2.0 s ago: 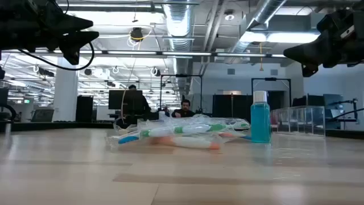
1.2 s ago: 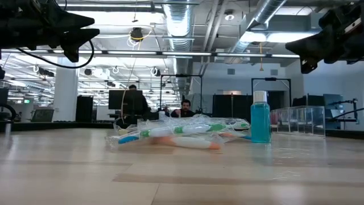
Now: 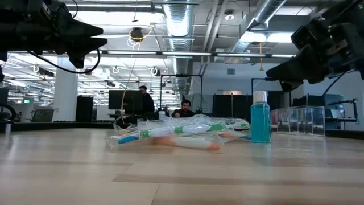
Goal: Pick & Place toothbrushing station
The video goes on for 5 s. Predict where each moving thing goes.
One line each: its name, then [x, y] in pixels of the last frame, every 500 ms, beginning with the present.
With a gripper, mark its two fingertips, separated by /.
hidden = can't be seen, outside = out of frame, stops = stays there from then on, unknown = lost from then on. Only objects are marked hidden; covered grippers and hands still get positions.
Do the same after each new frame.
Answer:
blue mouthwash bottle: [260, 118] [260, 118] [260, 118] [260, 118] [261, 110] [262, 102] [264, 95] [273, 90] [283, 86] [290, 87] [294, 92]
robot's right gripper: [266, 75]/[265, 75] [256, 81]/[247, 89] [258, 91]/[247, 98] [255, 96]/[246, 101] [253, 98]/[249, 100] [253, 83]/[250, 86] [259, 76]/[258, 79] [270, 74]/[271, 76] [281, 70]/[283, 71] [287, 76]/[291, 77] [289, 81]/[293, 81]

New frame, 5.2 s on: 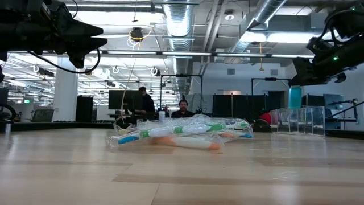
blue mouthwash bottle: [295, 95] [294, 99] [292, 100] [291, 102] [290, 106] [288, 110] [287, 115] stops
robot's right gripper: [290, 85]/[294, 85] [289, 90]/[293, 91] [288, 89]/[292, 90] [287, 94]/[291, 94] [284, 97]/[288, 98] [282, 99]/[286, 100] [282, 100]/[287, 101] [279, 95]/[284, 97] [266, 77]/[269, 79] [264, 83]/[263, 85] [259, 102]/[258, 104]

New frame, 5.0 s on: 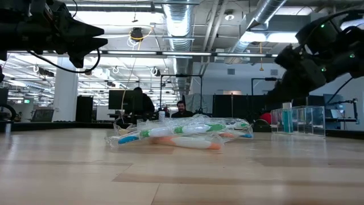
robot's right gripper: [259, 102]/[258, 104] [250, 116]/[247, 118] [243, 122]/[240, 123] [243, 122]/[241, 123] [244, 122]/[244, 122] [245, 103]/[245, 103] [254, 84]/[254, 84] [252, 108]/[249, 109] [252, 109]/[247, 111] [253, 115]/[247, 117] [249, 127]/[243, 128]

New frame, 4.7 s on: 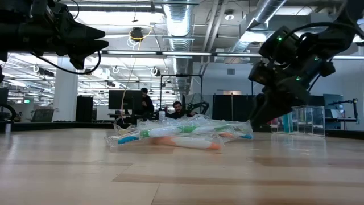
wrapped green toothbrush: [218, 126] [218, 126] [218, 126] [219, 121] [229, 110] [243, 101] [256, 93] [268, 84] [278, 78] [283, 79] [282, 82]
robot's right gripper: [249, 125]/[244, 126] [248, 126]/[244, 127] [247, 128]/[247, 128] [244, 111]/[244, 111] [250, 88]/[250, 88] [256, 73]/[256, 73] [265, 63]/[265, 63] [277, 55]/[277, 55] [287, 49]/[287, 49] [293, 51]/[293, 51] [292, 58]/[292, 58]

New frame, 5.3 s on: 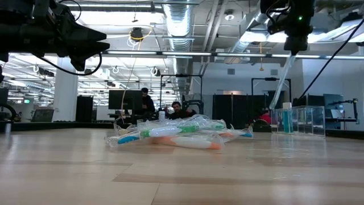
wrapped green toothbrush: [282, 83] [286, 85] [283, 87] [281, 93] [280, 100] [281, 104] [285, 103] [289, 109] stops
robot's right gripper: [294, 55]/[294, 55] [295, 58]/[295, 58] [288, 60]/[288, 60] [283, 67]/[283, 67] [283, 76]/[283, 76] [282, 79]/[282, 79] [281, 75]/[283, 71] [280, 75]/[283, 71] [262, 73]/[263, 72] [251, 69]/[249, 71] [246, 85]/[242, 86]

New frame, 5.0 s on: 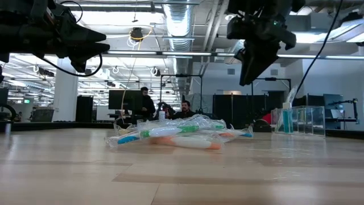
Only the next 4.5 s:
wrapped green toothbrush: [287, 108] [283, 107] [282, 106] [280, 106] stops
wrapped green toothbrush: [183, 129] [183, 129] [183, 129] [184, 130] [189, 121] [193, 112] [198, 115] [205, 127] [213, 122] [218, 117]
robot's right gripper: [246, 85]/[242, 86] [238, 102]/[233, 103] [229, 108]/[224, 109] [226, 120]/[221, 121] [231, 126]/[226, 126] [236, 128]/[233, 128] [239, 128]/[239, 128] [239, 120]/[239, 120] [246, 112]/[246, 112] [252, 91]/[252, 91]

